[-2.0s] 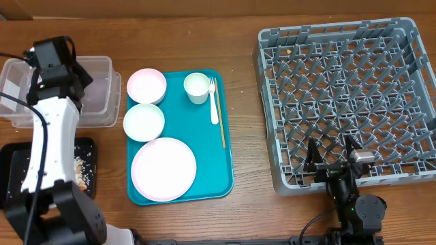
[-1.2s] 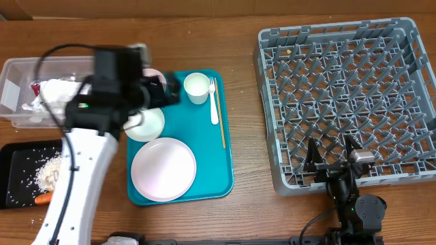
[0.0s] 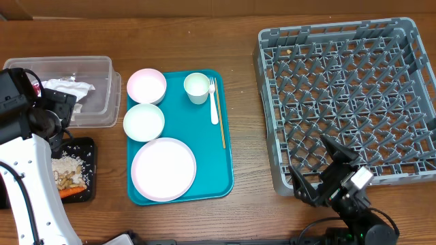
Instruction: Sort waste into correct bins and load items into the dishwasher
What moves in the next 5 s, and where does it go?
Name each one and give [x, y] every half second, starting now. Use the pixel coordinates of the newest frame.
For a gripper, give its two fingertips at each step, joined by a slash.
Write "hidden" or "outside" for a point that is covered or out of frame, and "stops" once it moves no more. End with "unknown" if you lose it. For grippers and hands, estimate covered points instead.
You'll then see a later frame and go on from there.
pink plate: [163, 169] [163, 169] [163, 169] [163, 169] [163, 169] [163, 169] [163, 169] [163, 169] [163, 169] [168, 173] [176, 180]
robot's right gripper: [291, 164]/[321, 135] [313, 166]/[347, 130] [259, 50]/[281, 23] [170, 86]/[193, 65] [166, 94]/[189, 75] [144, 123]/[163, 101] [153, 121]/[171, 108] [153, 130]/[169, 120] [159, 127]/[167, 122] [163, 125]/[164, 124] [163, 121]/[163, 121]

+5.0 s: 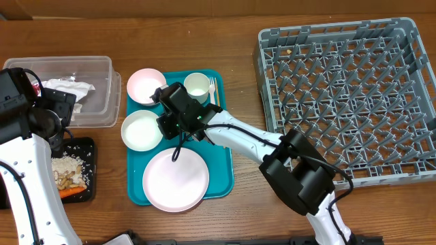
white bowl: [142, 131] [186, 71] [317, 38] [419, 28] [407, 46] hidden [379, 81] stops
robot's right gripper: [162, 122]/[163, 122] [202, 67]/[202, 67] [385, 28]/[385, 28] outside [433, 49]/[434, 49] [407, 55]/[420, 52] [351, 60]/[390, 62] [259, 38]/[286, 40] [158, 92]/[185, 75] [126, 105]/[154, 90] [128, 97]/[155, 88]

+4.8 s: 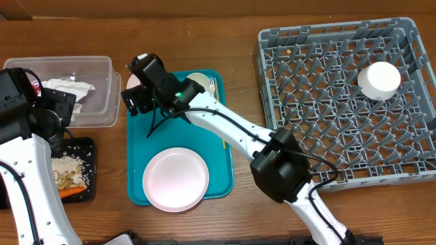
pink bowl: [146, 86] [146, 86] [148, 88] [156, 95] [166, 103] [166, 104] [166, 104] [166, 104] hidden hidden [211, 62]
robot's right gripper: [127, 99]/[154, 89] [130, 99]/[154, 90] [140, 111]/[160, 98] [150, 118]/[161, 107] [154, 119]/[156, 117] [143, 85]/[144, 85] [156, 120]/[169, 109] [157, 124]/[164, 116] [159, 121]/[161, 118] [149, 119]/[149, 119] [173, 53]/[173, 53]

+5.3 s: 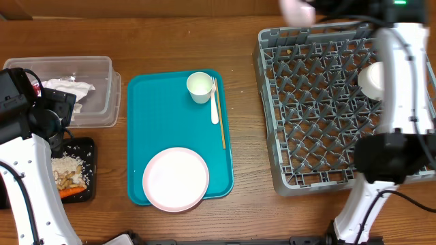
pink bowl: [297, 10] [322, 27] [320, 39] [322, 42] [319, 44] [325, 45] [337, 50] [339, 60] stops
robot's right gripper: outside [323, 15]/[323, 15] [325, 27]/[325, 27] [347, 27]/[347, 28] [343, 18]/[343, 18] [334, 29]/[334, 29] [345, 32]/[346, 39] [390, 6]/[406, 36] [272, 12]/[304, 22] [204, 62]/[239, 58] [190, 99]/[224, 93]

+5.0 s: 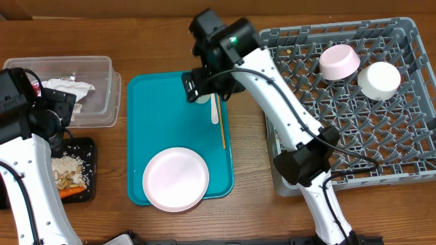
pink plate: [176, 180] [176, 180] [176, 180] [176, 180] [177, 179] [179, 179] [225, 132] [283, 72] [321, 36] [323, 36] [320, 43]
robot's right gripper: [190, 99]/[224, 93] [196, 135]/[230, 125] [200, 162]/[220, 156] [203, 172]/[214, 171] [200, 177]/[207, 176] [208, 174]/[208, 174] [224, 140]/[224, 140] [321, 73]/[321, 73] [357, 49]/[357, 49] [351, 52]/[351, 52] [350, 54]/[350, 54]

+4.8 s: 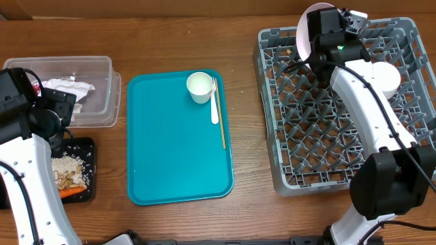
pink plate: [320, 38] [319, 50] [319, 58] [321, 67] [320, 69] [317, 69] [315, 69] [317, 69] [322, 69] stops
robot's right gripper: [347, 53]/[347, 53] [352, 56]/[353, 56] [342, 56]/[349, 59] [300, 38]/[328, 45] [348, 49]/[356, 55] [338, 80]/[342, 83] [334, 65]/[338, 68] [333, 35]/[356, 52] [220, 50]/[250, 50] [192, 93]/[216, 87] [181, 99]/[200, 92]

